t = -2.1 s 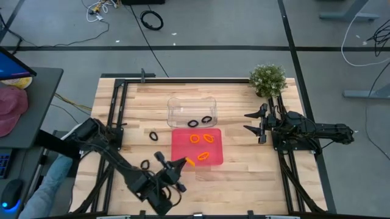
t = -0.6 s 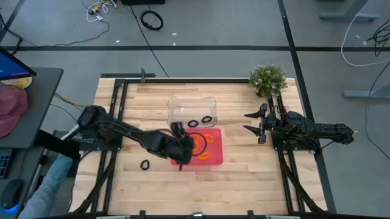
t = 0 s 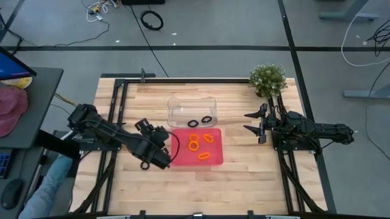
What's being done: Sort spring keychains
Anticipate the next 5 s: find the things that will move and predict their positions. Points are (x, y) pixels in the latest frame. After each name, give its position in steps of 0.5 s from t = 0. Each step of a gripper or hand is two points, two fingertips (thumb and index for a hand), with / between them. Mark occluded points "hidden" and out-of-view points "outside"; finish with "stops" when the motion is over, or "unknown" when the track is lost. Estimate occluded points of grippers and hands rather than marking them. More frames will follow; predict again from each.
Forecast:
black spring ring: (145, 165) hidden hidden hidden hidden hidden (163, 165) (166, 158) (164, 161) (169, 160) (176, 154)
robot's left gripper: (156, 128)/(161, 135) (144, 141)/(150, 147) (145, 161)/(150, 167) (142, 164)/(148, 170) (140, 159)/(146, 164) (146, 164)/(147, 164) (163, 163)/(163, 163) (165, 155)/(165, 155) (162, 155)/(162, 155) (168, 159)/(169, 159) (175, 150)/(176, 150)

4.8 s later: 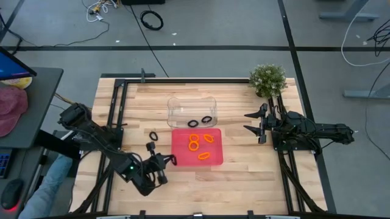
black spring ring: (174, 160) (180, 146) (187, 131) (192, 120) (196, 112) (197, 110) (196, 111) (198, 115) (199, 117) stops
robot's left gripper: (173, 156)/(173, 157) (178, 142)/(178, 143) (187, 127)/(187, 127) (194, 115)/(194, 116) (196, 106)/(196, 107) (196, 105)/(197, 105) (196, 106)/(196, 107) (195, 104)/(197, 109) (186, 104)/(188, 109) (160, 119)/(163, 122) (154, 129)/(157, 133)

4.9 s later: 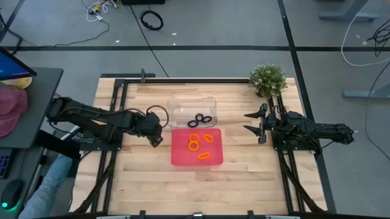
black spring ring: hidden hidden hidden hidden (168, 134) (171, 128) (175, 120) (181, 114) (199, 117) (192, 111) (189, 111)
robot's left gripper: (153, 128)/(157, 132) (153, 133)/(157, 137) (151, 130)/(155, 133) (153, 135)/(156, 138) (161, 135)/(161, 135) (166, 126)/(166, 126) (169, 119)/(169, 119) (177, 112)/(178, 112) (200, 115)/(200, 116) (188, 108)/(188, 108) (186, 106)/(187, 108)

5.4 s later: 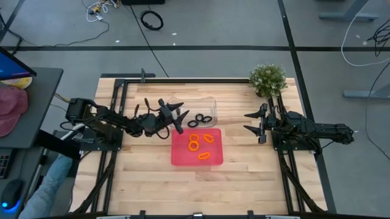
robot's left gripper: (184, 103)/(189, 110) (183, 102)/(189, 109) (188, 112)/(191, 120) (166, 112)/(166, 121) (151, 106)/(151, 116) (141, 103)/(142, 112) (145, 105)/(147, 113) (146, 104)/(150, 111) (150, 109)/(152, 117) (149, 108)/(151, 116) (151, 123)/(151, 132)

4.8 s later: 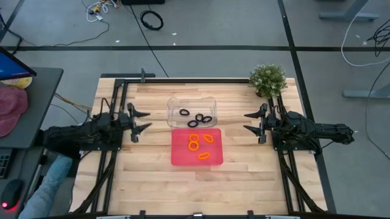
human hand: outside outside outside outside outside outside outside outside (15, 200)/(2, 199) (16, 193)/(5, 182) (15, 194)/(7, 183)
robot's left gripper: (150, 113)/(152, 122) (151, 125)/(150, 135) (151, 125)/(150, 135) (151, 125)/(150, 135) (151, 125)/(150, 135) (151, 125)/(150, 135) (151, 125)/(150, 135) (151, 125)/(150, 135) (151, 127)/(150, 136) stops

